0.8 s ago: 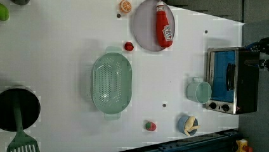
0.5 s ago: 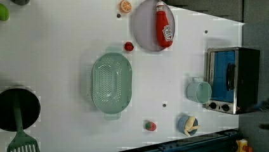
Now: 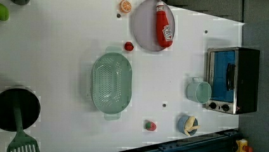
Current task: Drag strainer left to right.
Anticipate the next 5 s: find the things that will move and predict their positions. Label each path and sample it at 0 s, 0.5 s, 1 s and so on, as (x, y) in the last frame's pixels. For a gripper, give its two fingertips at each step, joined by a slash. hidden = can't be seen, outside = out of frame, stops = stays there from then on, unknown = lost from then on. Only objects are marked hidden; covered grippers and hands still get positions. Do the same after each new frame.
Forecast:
green oval strainer: (112, 83) (112, 83) (112, 83) (112, 83) (113, 84) (117, 86) (125, 84) (134, 83) (143, 82) (154, 81) (165, 80)
black robot gripper: outside (174, 92)/(192, 107) (133, 90)/(146, 109) (119, 86)/(127, 105) (113, 82)/(118, 102) (114, 81)/(118, 101) (125, 78)/(128, 97) (136, 75)/(139, 94) (147, 72)/(149, 91) (157, 72)/(159, 90) (167, 71)/(169, 89)

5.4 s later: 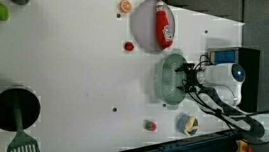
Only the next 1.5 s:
green oval strainer: (173, 79) (177, 80) (181, 80) (182, 80)
black robot gripper: (174, 71)/(177, 88) (180, 72)/(182, 88) (185, 70)/(188, 86) (186, 69)/(192, 85)

